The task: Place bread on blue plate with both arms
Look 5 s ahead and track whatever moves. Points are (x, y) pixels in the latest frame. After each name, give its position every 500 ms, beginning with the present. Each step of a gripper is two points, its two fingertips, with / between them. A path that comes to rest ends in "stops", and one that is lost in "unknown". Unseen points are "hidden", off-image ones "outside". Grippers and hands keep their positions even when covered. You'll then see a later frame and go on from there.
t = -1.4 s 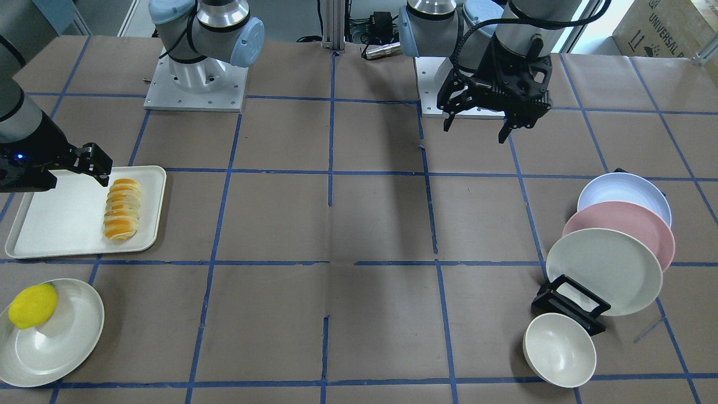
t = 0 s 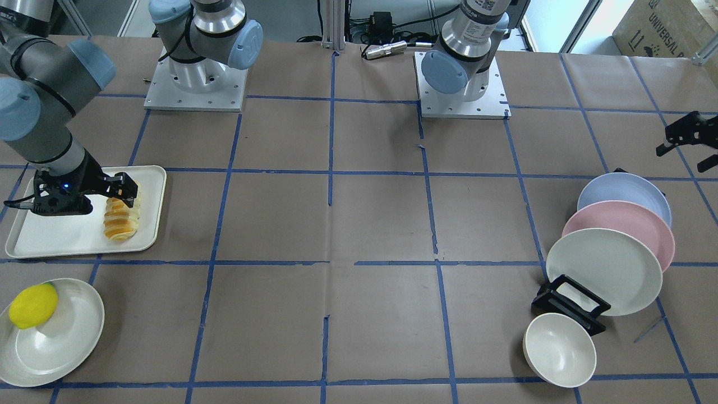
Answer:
striped bread roll: (122, 209) (122, 209) (122, 209) (122, 209) (124, 198) (128, 179) (133, 159) (142, 149) (153, 143) (163, 138) (162, 138)
blue plate: (624, 206) (624, 206) (624, 206) (624, 206) (629, 197) (638, 180) (646, 163) (587, 172) (492, 194) (401, 215) (364, 221)
robot's left gripper: (696, 167)/(658, 153) (704, 209)/(672, 193) (680, 238)/(651, 222) (669, 243)/(643, 228) (658, 238)/(652, 235) (675, 231)/(673, 230) (689, 200)/(686, 199) (676, 154)/(674, 153) (572, 187)/(570, 186) (447, 224)/(445, 224) (389, 223)/(387, 223)
robot's right gripper: (131, 204)/(91, 206) (139, 208)/(100, 212) (141, 209)/(103, 214) (134, 209)/(115, 212) (105, 205)/(100, 206) (63, 186)/(57, 186) (119, 157)/(114, 157) (156, 143)/(150, 142) (166, 138)/(161, 138) stops

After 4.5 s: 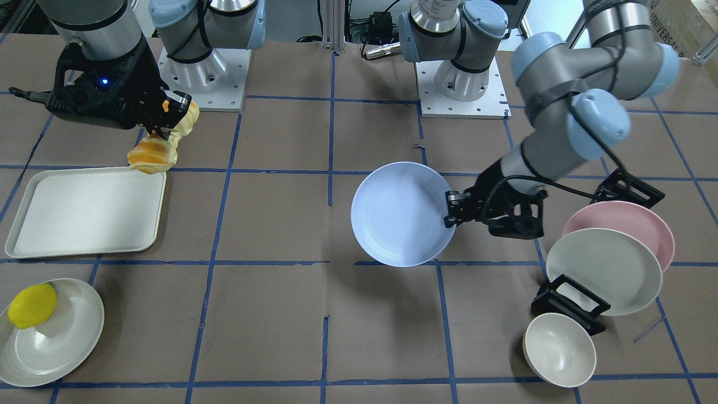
striped bread roll: (163, 138) (162, 138) (162, 138) (171, 140) (231, 161) (284, 188) (325, 213) (340, 227) (350, 235) stops
blue plate: (403, 214) (366, 221) (341, 228) (347, 236) stops
robot's left gripper: (453, 223)/(450, 222) (391, 223)/(389, 223) (384, 225)/(378, 226) (430, 238)/(398, 235) (530, 220)/(486, 212) (570, 167)/(520, 157) (550, 139)/(501, 130) (539, 136)/(492, 132) (528, 138)/(482, 141) (531, 131)/(484, 131) (526, 147)/(480, 147)
robot's right gripper: (166, 138)/(161, 137) (165, 138)/(160, 137) (164, 138)/(159, 137) (171, 139)/(166, 138) (228, 156)/(224, 155) (296, 183)/(292, 182) (329, 201)/(325, 201) (342, 219)/(338, 220) (350, 226)/(345, 227) (362, 223)/(333, 227) (360, 220)/(316, 225)

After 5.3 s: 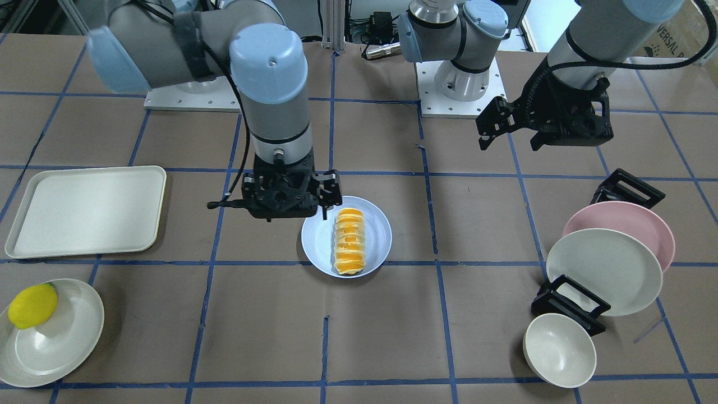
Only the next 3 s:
robot's right gripper: (324, 216)/(274, 218) (222, 196)/(161, 190) (163, 162)/(93, 161) (169, 147)/(104, 147) (175, 126)/(115, 125) stops

